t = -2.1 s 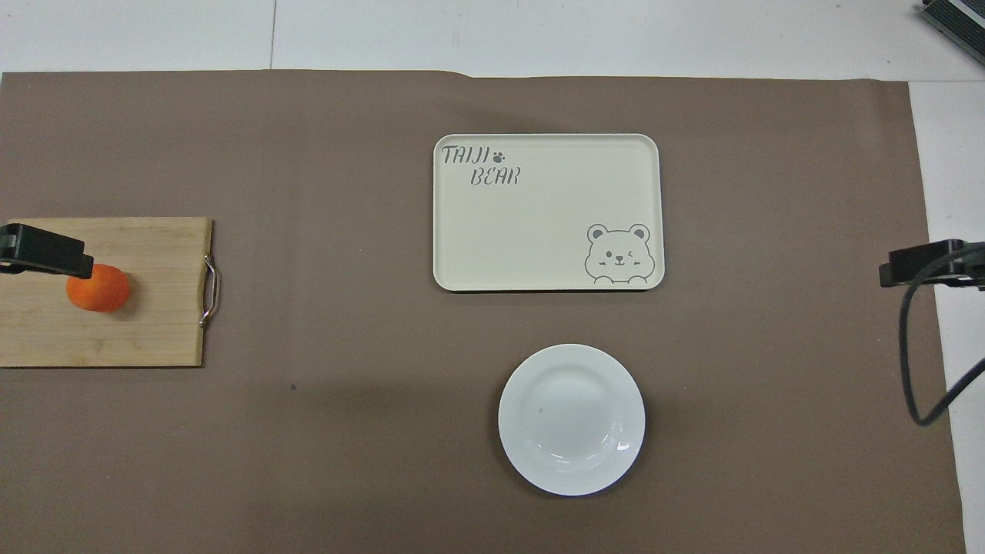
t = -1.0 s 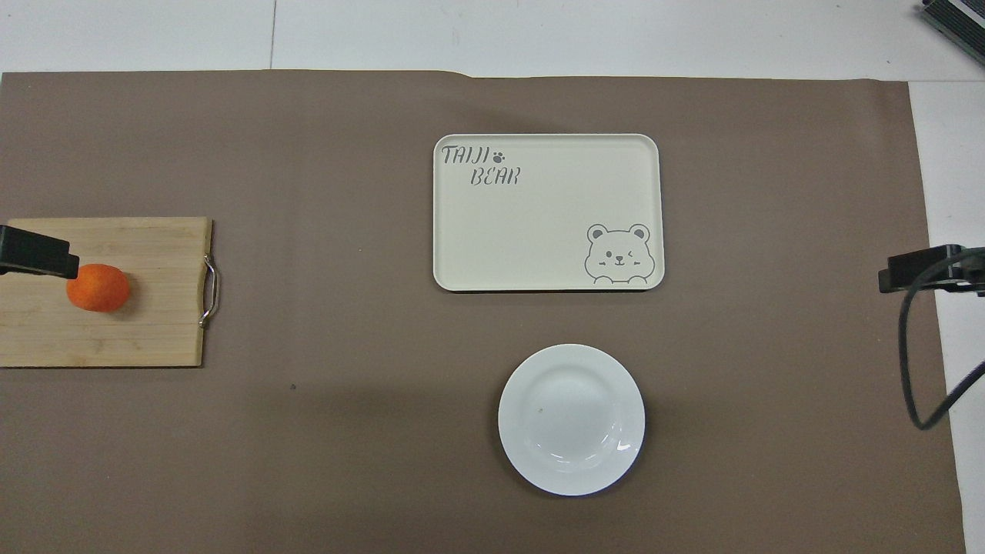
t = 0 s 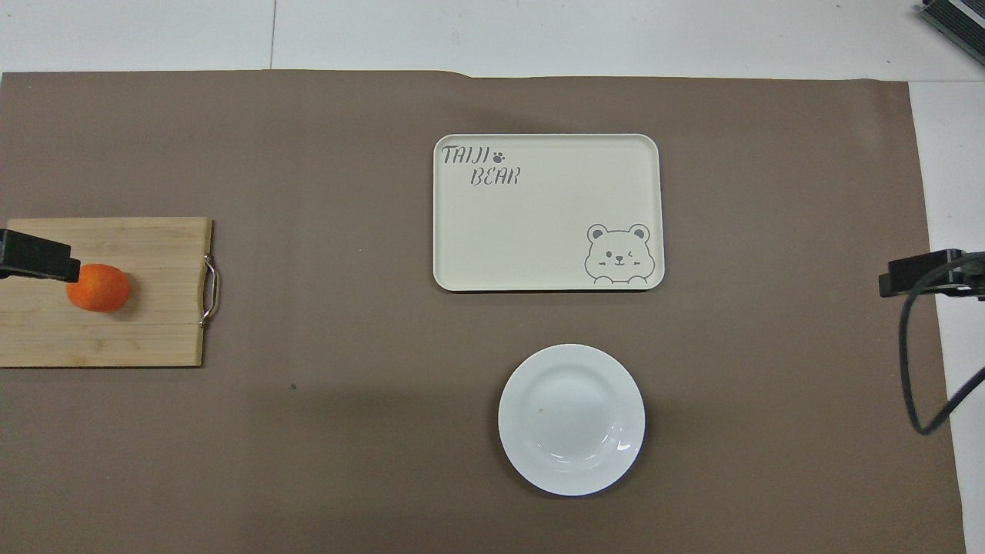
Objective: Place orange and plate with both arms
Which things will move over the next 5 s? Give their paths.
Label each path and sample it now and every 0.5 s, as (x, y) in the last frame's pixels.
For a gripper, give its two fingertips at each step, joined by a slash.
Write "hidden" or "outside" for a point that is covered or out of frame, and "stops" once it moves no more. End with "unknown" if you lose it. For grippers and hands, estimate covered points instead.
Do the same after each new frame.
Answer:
orange: (98, 288) (98, 288) (98, 288) (98, 288) (98, 288) (98, 288) (109, 284) (123, 278) (321, 300) hidden (539, 394)
robot's left gripper: (66, 270)/outside (67, 268)/outside (74, 267)/outside (57, 284)/outside (84, 284)/(20, 279) (116, 287)/(57, 284) (115, 286)/(68, 283) (137, 279)/(88, 273) (344, 296)/(296, 286) (510, 355)/(462, 344) (563, 392)/(514, 382)

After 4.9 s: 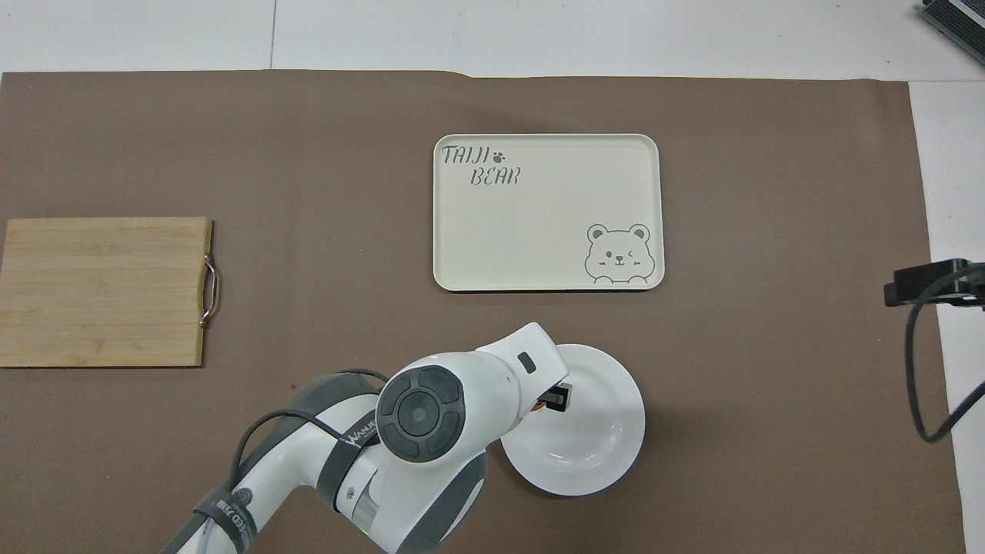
orange: (532, 389) (558, 406) (557, 409) hidden (554, 394) (554, 394) (554, 394) (554, 395) (554, 396) (554, 396) (546, 396)
robot's left gripper: (553, 385)/(505, 375) (579, 403)/(531, 392) (573, 408)/(528, 399) (572, 403)/(516, 394) (474, 353)/(413, 348) (347, 287)/(283, 286) (217, 238)/(139, 234) (99, 220)/(3, 217) (140, 232)/(54, 228) (139, 248)/(51, 243) (135, 260)/(46, 255)
robot's right gripper: outside/(897, 295) outside/(898, 296) outside/(899, 296) outside/(899, 296) (956, 310)/(872, 305) (822, 304)/(759, 298) (735, 337)/(686, 338) (690, 357)/(651, 363) (663, 387)/(630, 393) (643, 405)/(611, 410) (627, 413)/(597, 417)

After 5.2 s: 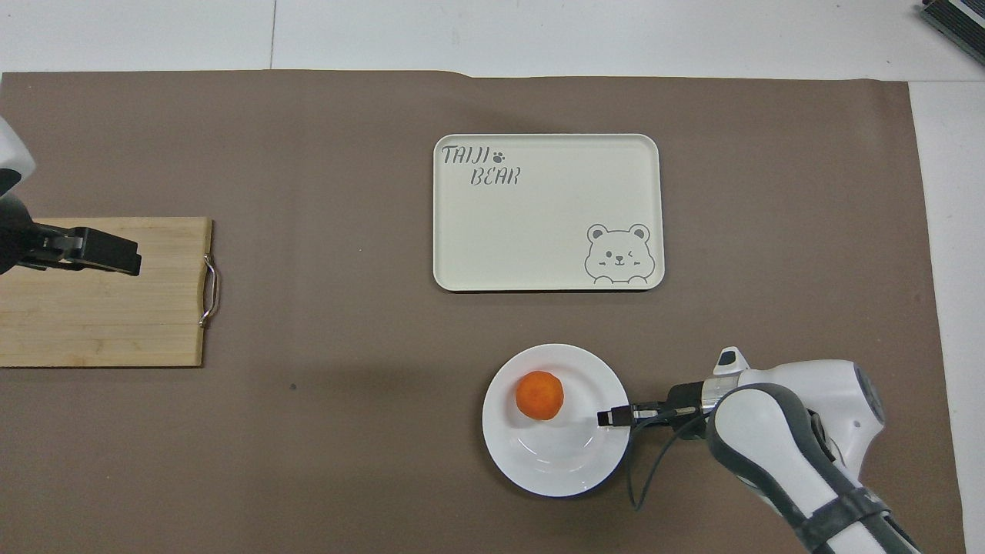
orange: (539, 396) (530, 380) (505, 367) (517, 311) (540, 239) (548, 184) (536, 164) (533, 176) (538, 182) stops
white round plate: (556, 420) (550, 404) (539, 373) (537, 331) (551, 274) (560, 215) (546, 195) (543, 204) stops
robot's left gripper: (130, 264)/(42, 259) (129, 264)/(39, 260) (125, 264)/(36, 260) (124, 263)/(34, 260) (124, 263)/(34, 260) (139, 264)/(49, 258) (134, 264)/(43, 258) (135, 257)/(46, 252) (146, 245)/(62, 241) (142, 237)/(57, 233) (133, 235)/(46, 231)
robot's right gripper: (617, 416)/(600, 416) (607, 404)/(604, 404) (599, 370)/(596, 370) (590, 332)/(588, 331) (613, 284)/(611, 283) (618, 226)/(616, 225) (603, 204)/(601, 202) (595, 211)/(593, 210) (600, 219)/(598, 218) (619, 223)/(599, 207) (678, 211)/(639, 198)

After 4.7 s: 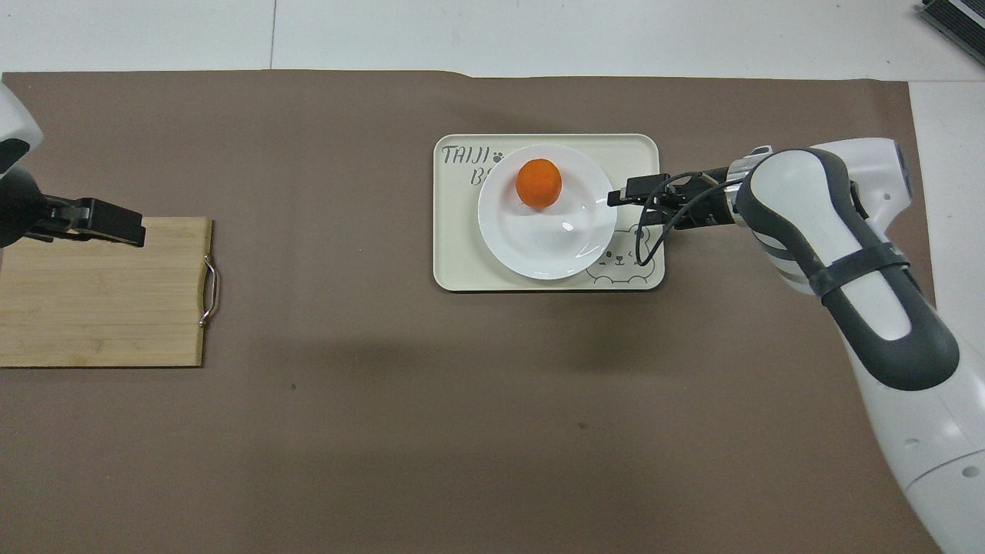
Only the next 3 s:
robot's left gripper: (134, 235)/(47, 231) (133, 235)/(46, 231) (130, 236)/(43, 233) (111, 241)/(22, 240) (104, 241)/(14, 239) (105, 241)/(14, 239) (116, 242)/(28, 240)
robot's right gripper: (642, 217)/(612, 199) (718, 208)/(670, 196) (781, 222)/(723, 209) (882, 251)/(809, 238) (964, 264)/(875, 256) outside/(894, 278) outside/(907, 288)

